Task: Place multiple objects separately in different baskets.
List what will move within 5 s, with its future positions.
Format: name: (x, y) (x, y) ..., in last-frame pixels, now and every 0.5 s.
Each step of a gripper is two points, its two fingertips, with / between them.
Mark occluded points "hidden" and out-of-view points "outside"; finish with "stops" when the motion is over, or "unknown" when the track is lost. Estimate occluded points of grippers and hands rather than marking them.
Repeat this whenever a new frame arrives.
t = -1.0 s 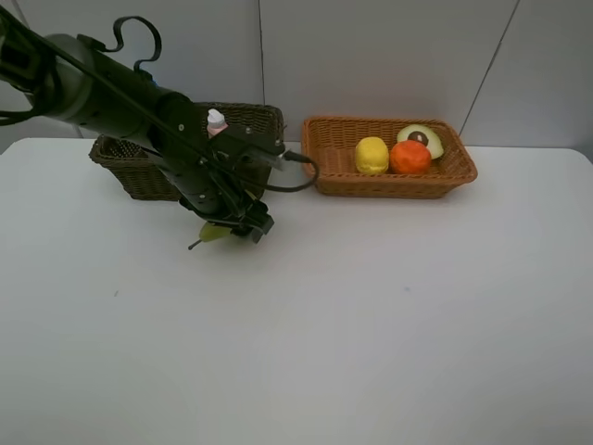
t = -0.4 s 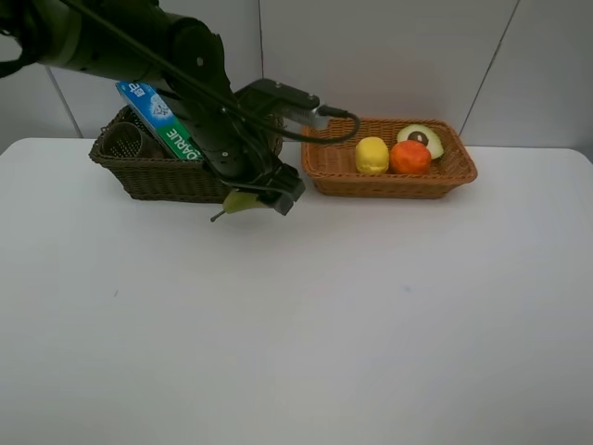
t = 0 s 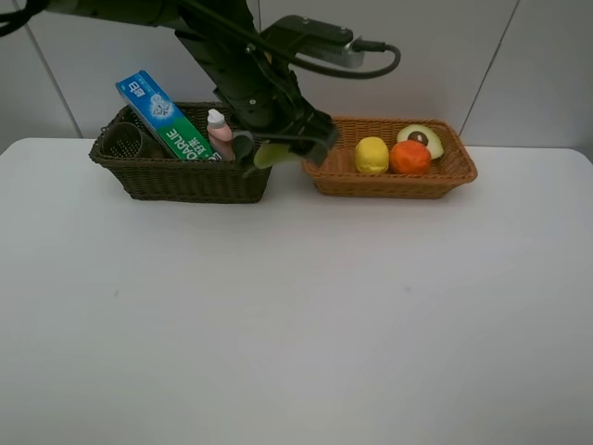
green-red pear: (283, 143) (317, 79) (347, 68) (363, 97) (361, 115) (359, 117) (359, 124) (359, 138) (359, 152) (359, 159) (359, 159)
yellow lemon: (372, 156) (372, 156) (372, 156) (372, 156) (372, 156) (372, 156) (371, 154) (371, 149) (370, 144) stops
black robot gripper: (278, 141)/(315, 158) (309, 82)/(349, 98) (333, 73)/(374, 83) (346, 100)/(385, 111) (344, 117)/(382, 129) (341, 119)/(379, 131) (340, 118)/(380, 130) (336, 118)/(381, 130) (333, 117)/(382, 131) (330, 107)/(380, 120) (327, 83)/(372, 95)

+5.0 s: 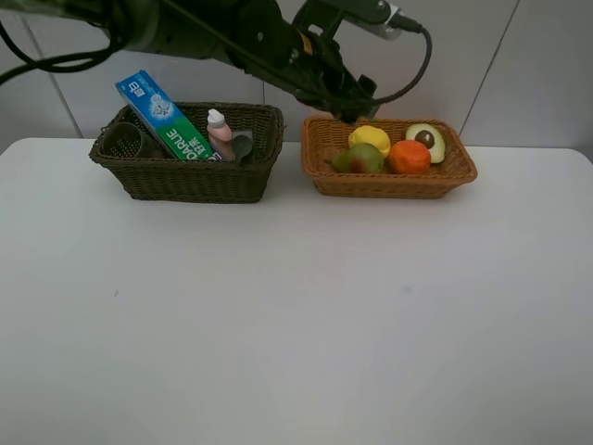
black robot gripper: (327, 83)/(372, 95) (277, 62)/(315, 85) (192, 70)/(229, 99) (114, 114)/(138, 195) (56, 234)/(87, 312) (13, 323)/(52, 393) outside outside outside outside outside

